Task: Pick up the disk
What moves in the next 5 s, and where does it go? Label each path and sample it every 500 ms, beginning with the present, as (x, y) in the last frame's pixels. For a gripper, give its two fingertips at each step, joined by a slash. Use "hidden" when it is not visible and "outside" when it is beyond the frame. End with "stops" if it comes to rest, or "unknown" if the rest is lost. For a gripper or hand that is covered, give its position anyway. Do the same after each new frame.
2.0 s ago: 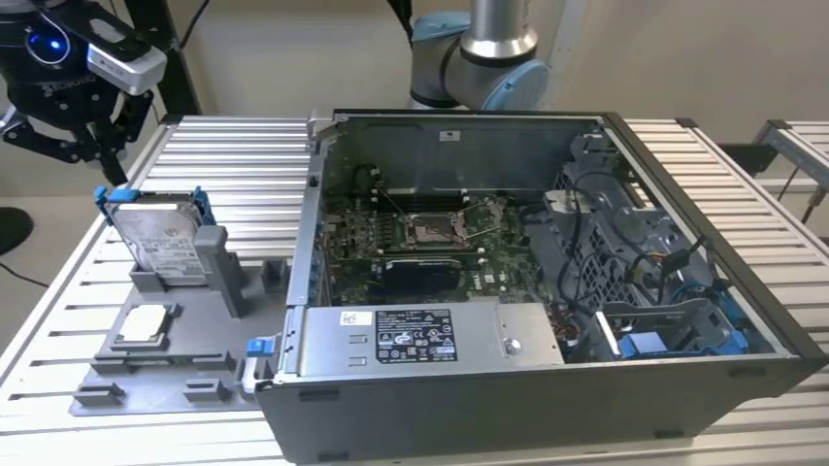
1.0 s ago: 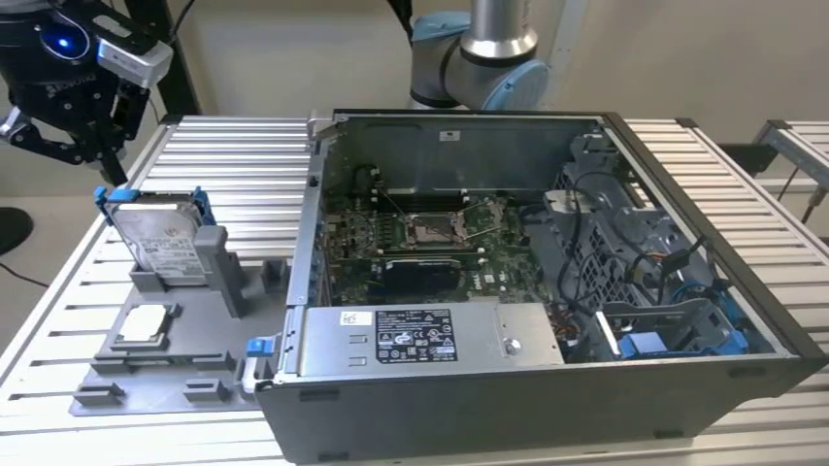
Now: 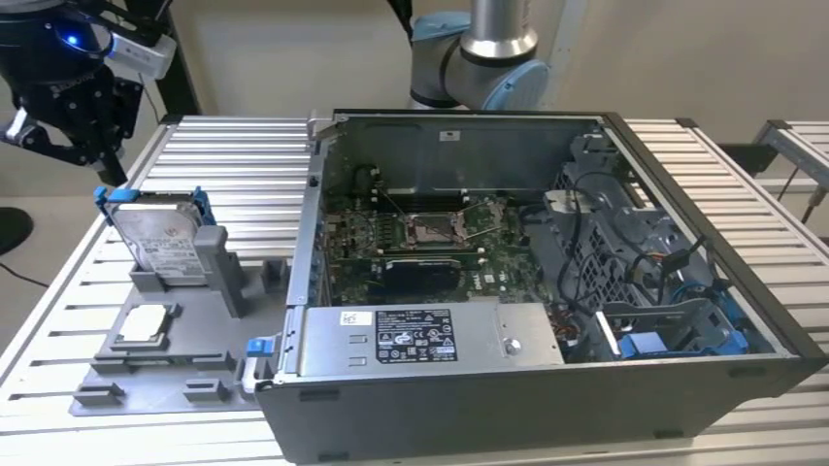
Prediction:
black two-finger gripper: (115, 185)/(120, 181) (115, 185)/(120, 181) (114, 186)/(119, 181) (114, 186)/(118, 181) (113, 186)/(118, 181) (112, 187)/(119, 180) (107, 191)/(123, 175) (102, 195)/(127, 170) (99, 198)/(129, 166) (99, 202)/(130, 167) (101, 206)/(132, 171)

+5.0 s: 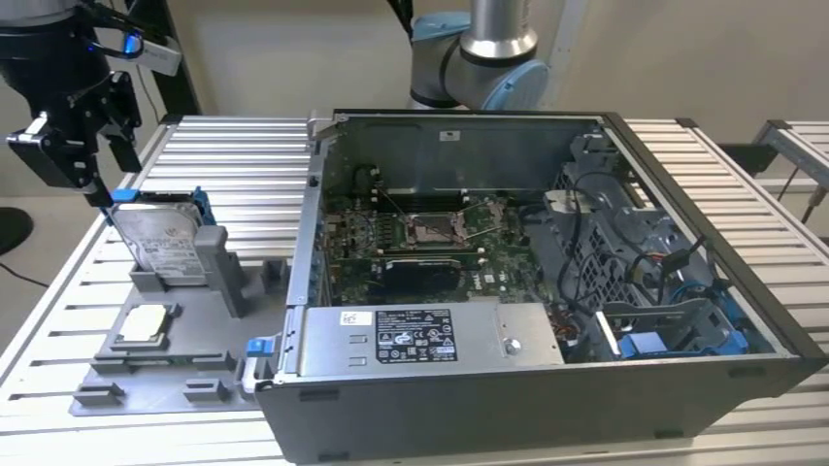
black two-finger gripper: (101, 206)/(132, 171) (104, 212)/(135, 177) (107, 215)/(136, 180) (109, 220)/(137, 185) (112, 225)/(139, 190) (116, 229)/(141, 194) (120, 234)/(144, 198) (124, 239)/(147, 202) (127, 241)/(149, 206) (130, 243)/(152, 208) (133, 245)/(154, 211)

